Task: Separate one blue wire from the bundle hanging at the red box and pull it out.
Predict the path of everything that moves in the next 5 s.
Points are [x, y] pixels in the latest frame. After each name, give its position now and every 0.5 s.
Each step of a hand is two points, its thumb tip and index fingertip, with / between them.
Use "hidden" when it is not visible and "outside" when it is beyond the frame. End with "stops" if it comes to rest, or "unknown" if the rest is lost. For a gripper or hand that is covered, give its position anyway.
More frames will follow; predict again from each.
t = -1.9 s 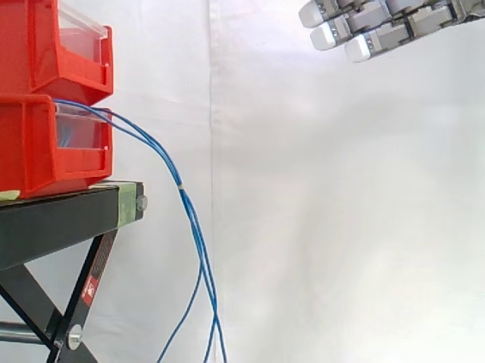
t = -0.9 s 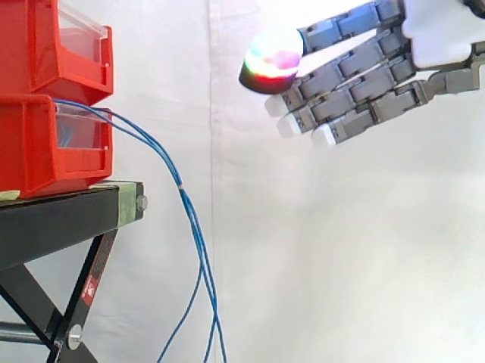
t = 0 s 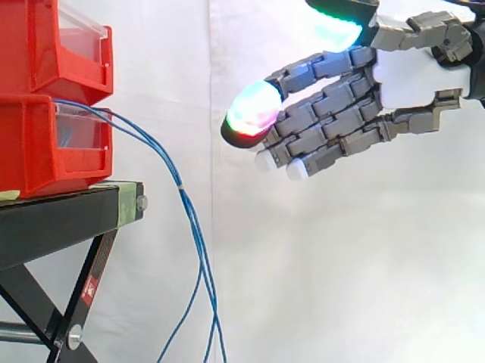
five-fingered robot hand: [324, 26]/[246, 118] [282, 77]/[222, 147] [256, 114]/[197, 175] [232, 145]/[172, 200] [212, 168]/[148, 222] [205, 170]/[139, 223] [202, 164]/[137, 215] [204, 149]/[145, 199] [203, 150]/[146, 198] [204, 161]/[150, 206] [205, 173]/[154, 215]

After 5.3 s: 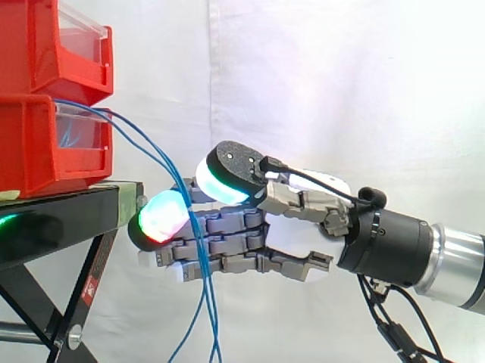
five-fingered robot hand: [208, 181]/[156, 221] [211, 187]/[172, 221] [207, 197]/[174, 225] [199, 211]/[166, 236] [190, 214]/[157, 238] [181, 211]/[148, 234] [182, 214]/[148, 238] [186, 211]/[154, 233] [189, 212]/[156, 233] [188, 216]/[156, 236] [188, 219]/[157, 239]

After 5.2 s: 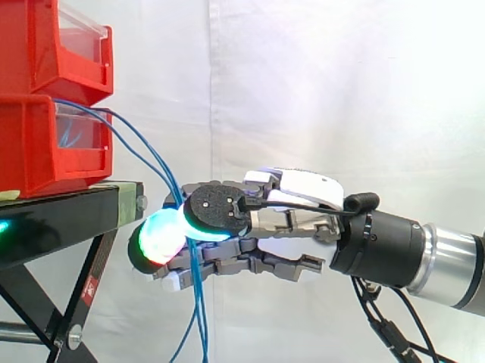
blue wire: [181, 204] [182, 204] [182, 204] [185, 204] [193, 204] [201, 204] [209, 203] [223, 209] [231, 214] [236, 220] [249, 212]
blue wire: [183, 204] [184, 204] [185, 204] [187, 204] [195, 204] [203, 203] [211, 202] [220, 206] [223, 210] [220, 212] [228, 203]
blue wire: [181, 206] [182, 206] [182, 206] [184, 206] [191, 204] [198, 202] [204, 198] [208, 199] [209, 203] [214, 209] [220, 198]
five-fingered robot hand: [188, 221]/[157, 240] [189, 215]/[157, 234] [189, 212]/[158, 230] [189, 213]/[161, 232] [195, 208]/[169, 231] [202, 202]/[177, 228] [207, 187]/[181, 220] [208, 180]/[182, 216] [208, 182]/[183, 219] [208, 186]/[186, 223] [210, 176]/[190, 214]

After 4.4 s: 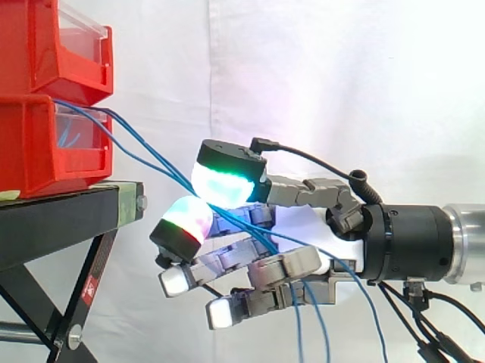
blue wire: [236, 220] [236, 220] [299, 178] [353, 149] [369, 168] [367, 152] [367, 141] [354, 141] [341, 141] [339, 140] [336, 140]
blue wire: [221, 212] [219, 212] [263, 169] [299, 141] [303, 168] [304, 150] [305, 137] [301, 130] [296, 124] stops
blue wire: [214, 209] [214, 209] [242, 157] [266, 124] [274, 157] [274, 136] [275, 120] [272, 116] [269, 111] stops
five-fingered robot hand: [208, 186]/[186, 222] [208, 187]/[186, 225] [222, 132]/[203, 170] [236, 98]/[219, 136] [247, 138]/[233, 173] [252, 117]/[237, 154] [255, 98]/[239, 139] [247, 95]/[235, 132] [239, 91]/[230, 125] [236, 92]/[229, 123] [241, 104]/[229, 123]

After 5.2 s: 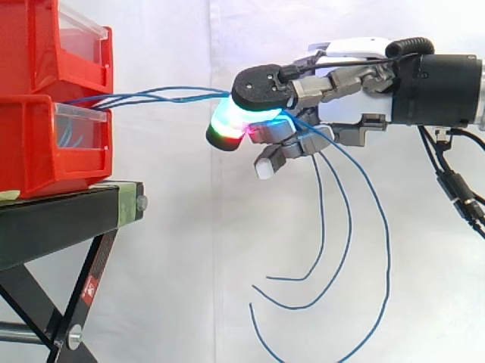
blue wire: [332, 141] [339, 138] [345, 132] [341, 134] [333, 141] [324, 148] [325, 149] [340, 149] [330, 156] [280, 170] [192, 184]
blue wire: [294, 123] [296, 121] [298, 119] [296, 120] [293, 122] [289, 123] [294, 126] [304, 129] [303, 132] [294, 135] [298, 132]
blue wire: [268, 109] [267, 108] [266, 109] [265, 110] [265, 111] [265, 113] [272, 115] [279, 117] [277, 120] [269, 123] [275, 116]
five-fingered robot hand: [245, 110]/[229, 123] [236, 85]/[231, 124] [235, 91]/[231, 124] [236, 95]/[229, 125] [240, 104]/[227, 127] [244, 114]/[225, 128] [240, 100]/[227, 127] [236, 92]/[229, 127] [239, 104]/[229, 129] [247, 125]/[229, 134] [253, 144]/[230, 129]

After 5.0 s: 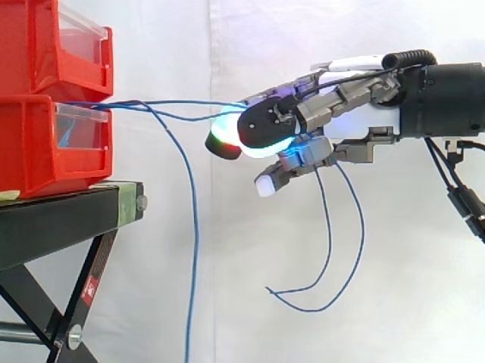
blue wire: [192, 184] [214, 195] [204, 190] [201, 190] [200, 190] [199, 190] [199, 190] [201, 190] [203, 191] [202, 191] [199, 191]
blue wire: [298, 132] [299, 128] [306, 125] [304, 125] [299, 127] [294, 134] [295, 132] [296, 130] [298, 129] [299, 129] [290, 141]
blue wire: [275, 116] [272, 113] [281, 116] [273, 116] [261, 114] [266, 118] [269, 118] [267, 116] [265, 115] [264, 115] [280, 128]
five-fingered robot hand: [253, 144]/[230, 129] [245, 104]/[231, 132] [242, 102]/[234, 133] [242, 107]/[234, 136] [243, 113]/[233, 139] [253, 141]/[229, 134] [246, 115]/[229, 133] [244, 108]/[231, 133] [244, 111]/[232, 132] [245, 113]/[232, 132] [253, 143]/[229, 130]

